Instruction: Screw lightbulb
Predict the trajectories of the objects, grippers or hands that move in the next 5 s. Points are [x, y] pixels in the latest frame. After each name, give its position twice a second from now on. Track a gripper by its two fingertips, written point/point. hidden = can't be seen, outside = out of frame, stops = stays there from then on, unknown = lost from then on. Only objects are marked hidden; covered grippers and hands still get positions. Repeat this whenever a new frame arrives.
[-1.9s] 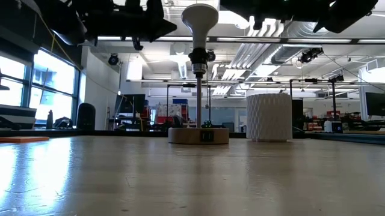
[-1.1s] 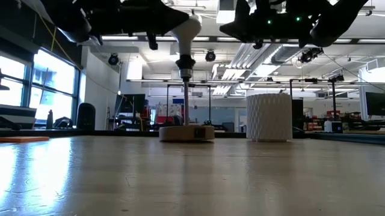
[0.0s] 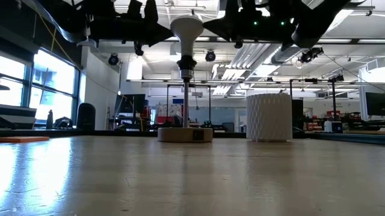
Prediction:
white light bulb: [187, 33] [190, 34] [183, 36] [185, 35] [182, 36] [180, 36] [180, 36] [183, 36] [184, 36] [180, 36] [177, 32]
lamp stand with round wooden base: [186, 111] [182, 110] [180, 111] [180, 112] [179, 112] [178, 112] [179, 112] [183, 112] [183, 112] [180, 112] [177, 110]
robot's left gripper: [174, 33]/[174, 33] [179, 31]/[179, 31] [162, 41]/[162, 41] [171, 31]/[171, 31] [175, 27]/[175, 27] [162, 44]/[162, 44] [167, 33]/[167, 33] [164, 39]/[164, 39] [161, 31]/[161, 31] [160, 23]/[160, 23] [151, 42]/[151, 42]
robot's right gripper: [204, 26]/[204, 26] [207, 38]/[207, 38] [205, 24]/[205, 24] [200, 25]/[200, 25] [205, 38]/[205, 38] [200, 25]/[200, 25] [196, 33]/[196, 33] [203, 39]/[203, 39] [194, 25]/[194, 25] [195, 35]/[195, 35] [196, 39]/[196, 39]

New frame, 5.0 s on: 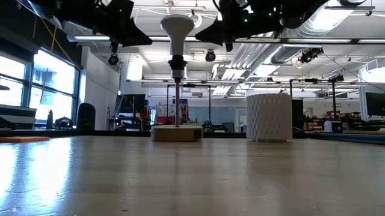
white light bulb: [177, 32] [180, 37] stops
robot's left gripper: [151, 42]/[151, 42] [154, 47]/[154, 47] [159, 35]/[159, 35] [164, 30]/[164, 30] [156, 36]/[156, 36] [163, 27]/[163, 27] [158, 30]/[158, 30] [166, 26]/[166, 26] [155, 30]/[155, 30] [163, 20]/[163, 20] [156, 28]/[156, 28]
robot's right gripper: [196, 39]/[196, 39] [193, 44]/[193, 44] [198, 30]/[198, 30] [200, 42]/[200, 42] [202, 30]/[202, 30] [198, 37]/[198, 37] [203, 27]/[203, 27] [196, 36]/[196, 36] [200, 28]/[200, 28] [195, 37]/[195, 37] [202, 36]/[202, 36]

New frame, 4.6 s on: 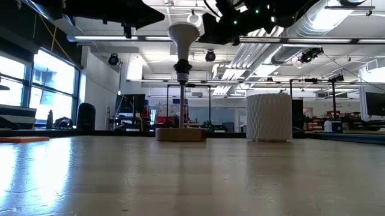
white light bulb: [183, 38] [182, 38] [181, 37] [180, 37] [179, 37] [179, 37] [179, 37] [180, 37] [176, 37] [176, 37] [179, 37]
robot's left gripper: [163, 17]/[163, 17] [157, 30]/[157, 30] [166, 19]/[166, 19] [160, 27]/[160, 27] [167, 16]/[167, 16] [158, 27]/[158, 27] [170, 24]/[170, 24] [160, 32]/[160, 32] [169, 22]/[169, 22] [156, 32]/[156, 32] [162, 31]/[162, 31]
robot's right gripper: [198, 40]/[198, 40] [200, 33]/[200, 33] [201, 34]/[201, 34] [200, 28]/[200, 28] [195, 34]/[195, 34] [204, 26]/[204, 26] [197, 34]/[197, 34] [202, 27]/[202, 27] [196, 38]/[196, 38] [194, 32]/[194, 32] [197, 32]/[197, 32]

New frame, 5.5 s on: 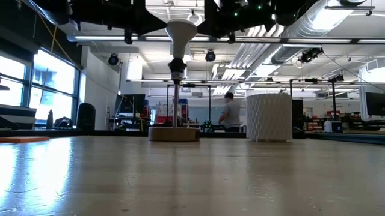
robot's left gripper: [165, 25]/[165, 25] [162, 19]/[162, 19] [160, 27]/[160, 27] [163, 21]/[163, 21] [162, 33]/[162, 33] [165, 29]/[165, 29] [160, 30]/[160, 30] [173, 16]/[173, 16] [152, 33]/[152, 33] [166, 24]/[166, 24] [157, 33]/[157, 33]
robot's right gripper: [195, 30]/[195, 30] [209, 33]/[209, 33] [196, 28]/[196, 28] [201, 45]/[201, 45] [195, 33]/[195, 33] [202, 41]/[202, 41] [201, 33]/[201, 33] [199, 37]/[199, 37] [200, 30]/[200, 30] [195, 40]/[195, 40] [205, 30]/[205, 30]

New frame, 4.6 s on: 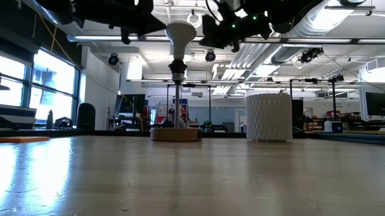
robot's left gripper: [165, 26]/[165, 26] [159, 33]/[159, 33] [165, 22]/[165, 22] [156, 34]/[156, 34] [169, 31]/[169, 31] [156, 26]/[156, 26] [167, 26]/[167, 26] [162, 23]/[162, 23] [166, 25]/[166, 25] [160, 25]/[160, 25] [173, 23]/[173, 23]
robot's right gripper: [198, 42]/[198, 42] [204, 28]/[204, 28] [195, 36]/[195, 36] [200, 32]/[200, 32] [196, 41]/[196, 41] [201, 34]/[201, 34] [194, 31]/[194, 31] [205, 42]/[205, 42] [195, 34]/[195, 34] [200, 38]/[200, 38] [196, 36]/[196, 36]

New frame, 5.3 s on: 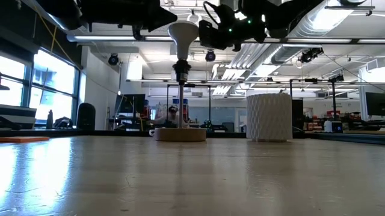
white light bulb: [183, 37] [183, 37] [183, 37] [183, 33] [187, 22] [207, 24] [241, 63] [274, 102] [319, 124] [366, 131] [383, 145]
robot's left gripper: [177, 17]/[177, 17] [164, 31]/[164, 31] [166, 28]/[166, 28] [167, 26]/[167, 26] [168, 26]/[168, 26] [158, 37]/[158, 37] [162, 49]/[162, 49] [163, 44]/[163, 44] [139, 29]/[139, 29] [106, 17]/[106, 17] [113, 41]/[113, 41]
robot's right gripper: [199, 43]/[199, 43] [203, 58]/[204, 58] [183, 52]/[189, 58] [180, 48]/[183, 51] [181, 34]/[183, 37] [211, 23]/[210, 28] [294, 124]/[295, 127] [303, 115]/[303, 117] [320, 50]/[314, 59] outside/[311, 5] [313, 19]/[311, 21]

